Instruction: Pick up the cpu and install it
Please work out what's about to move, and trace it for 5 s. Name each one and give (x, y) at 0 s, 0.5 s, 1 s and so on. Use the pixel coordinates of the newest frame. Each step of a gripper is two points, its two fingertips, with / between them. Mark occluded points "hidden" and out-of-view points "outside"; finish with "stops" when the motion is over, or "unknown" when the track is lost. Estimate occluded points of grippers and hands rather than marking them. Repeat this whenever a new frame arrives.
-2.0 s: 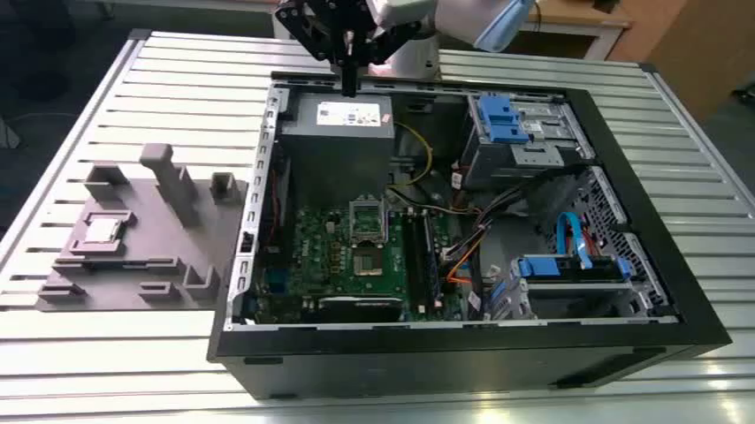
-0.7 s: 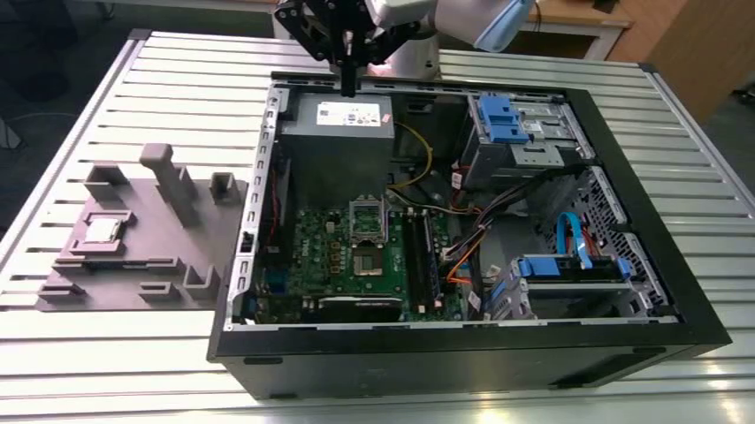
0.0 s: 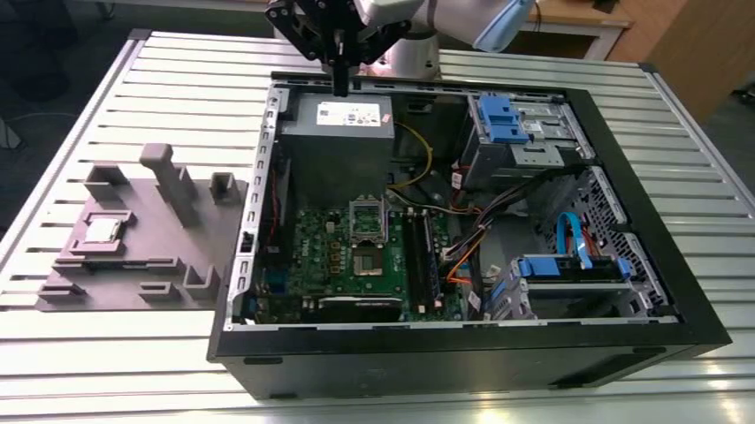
gripper: (343, 97)/(343, 97) (334, 97)/(334, 97) (321, 96)/(321, 96) (303, 96)/(303, 96) (285, 96)/(285, 96) (268, 96)/(268, 96) (252, 96)/(252, 96) (236, 96)/(236, 96) (221, 96)/(221, 96) (210, 96)/(210, 96) (199, 96)/(199, 96)

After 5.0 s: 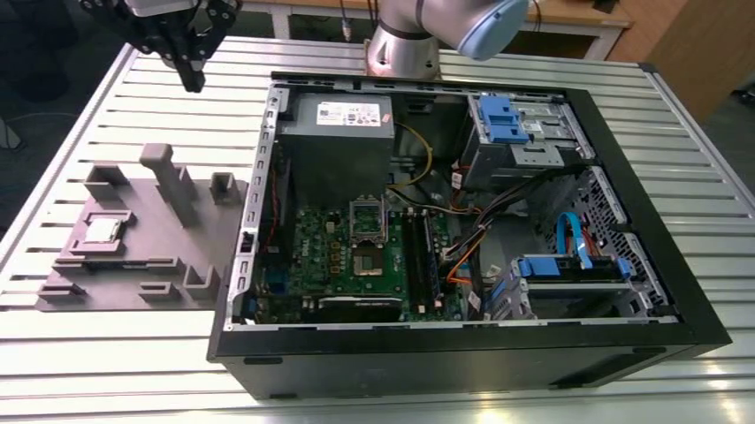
gripper: (199, 96)/(199, 96) (191, 96)/(191, 96) (185, 96)/(185, 96) (184, 96)/(184, 96) (183, 96)/(183, 96) (181, 96)/(180, 96) (175, 97)/(175, 97) (171, 97)/(171, 97) (165, 98)/(165, 98) (160, 98)/(160, 98) (156, 98)/(155, 98)

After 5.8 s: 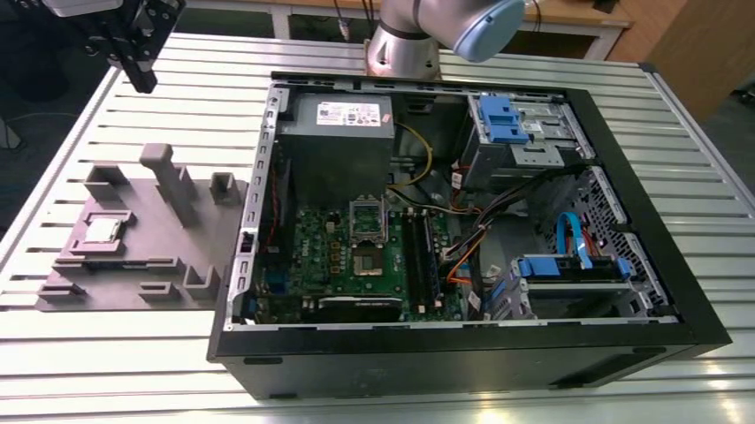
gripper: (149, 98)/(149, 98) (143, 98)/(143, 98) (143, 98)/(143, 98) (142, 99)/(141, 99) (137, 104)/(136, 104) (131, 110)/(130, 110) (120, 123)/(119, 123) (112, 130)/(112, 130) (102, 136)/(102, 136) (100, 144)/(100, 144) (101, 152)/(100, 152)

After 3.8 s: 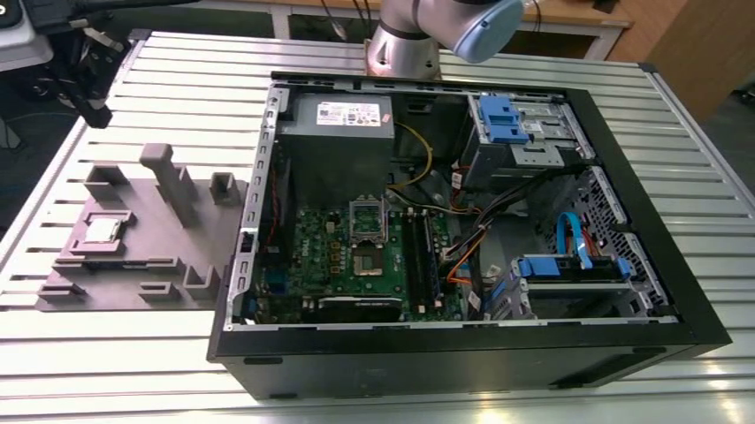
gripper: (106, 134)/(105, 134) (101, 141)/(100, 141) (101, 149)/(100, 149) (100, 156)/(100, 156) (100, 163)/(100, 163) (98, 168)/(98, 168) (96, 174)/(95, 174) (93, 179)/(93, 179) (90, 183)/(90, 183) (88, 187)/(88, 187) (88, 191)/(88, 191)

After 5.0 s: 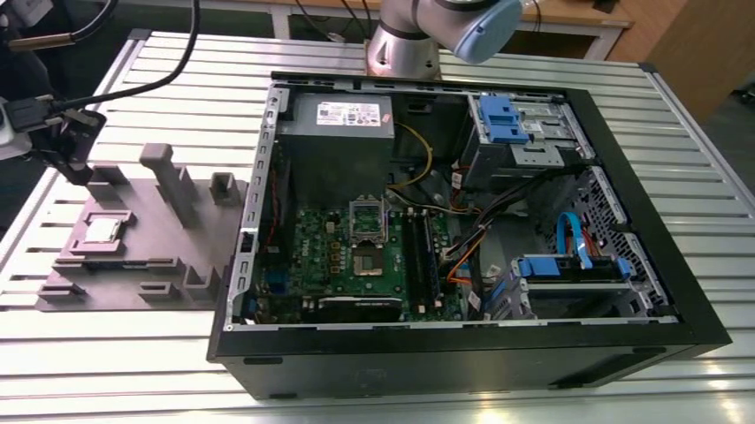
gripper: (88, 191)/(88, 191) (88, 195)/(87, 195) (87, 198)/(87, 198) (85, 200)/(85, 200) (85, 203)/(85, 203) (84, 206)/(83, 206) (84, 209)/(83, 209) (84, 213)/(84, 213) stops

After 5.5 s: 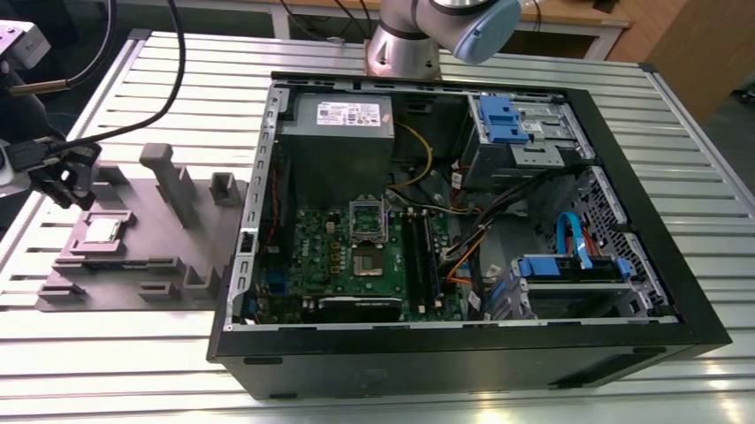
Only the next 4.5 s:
gripper: (91, 216)/(79, 215) (100, 216)/(69, 214) (104, 215)/(62, 213) (109, 217)/(62, 215) (112, 222)/(67, 220) (116, 226)/(71, 224) (119, 230)/(75, 228) (123, 234)/(79, 232) (126, 238)/(83, 236) (129, 241)/(87, 240)

